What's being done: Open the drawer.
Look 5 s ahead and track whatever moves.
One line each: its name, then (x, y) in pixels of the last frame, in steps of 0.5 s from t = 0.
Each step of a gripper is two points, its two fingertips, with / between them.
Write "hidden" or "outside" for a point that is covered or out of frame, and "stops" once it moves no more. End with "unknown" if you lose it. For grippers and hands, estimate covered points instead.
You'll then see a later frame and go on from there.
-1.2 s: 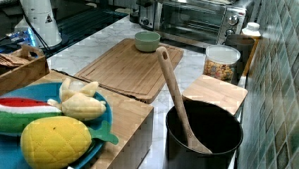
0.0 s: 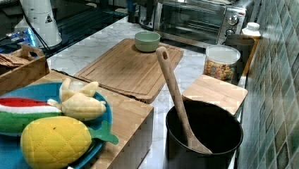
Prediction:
wooden drawer with black handle: (77, 112) (77, 112) (77, 112) (77, 112) (77, 112) (77, 112) (77, 112) (78, 111) (85, 104) (100, 89) (114, 75)
black robot gripper: (132, 22)/(149, 21) (116, 42)/(136, 37) (101, 61)/(123, 54) (94, 75)/(118, 68) (93, 84)/(118, 79) (92, 93)/(118, 91) (87, 95)/(114, 93) (91, 92)/(117, 92) (100, 85)/(124, 86) (117, 72)/(137, 73) (135, 59)/(150, 60)

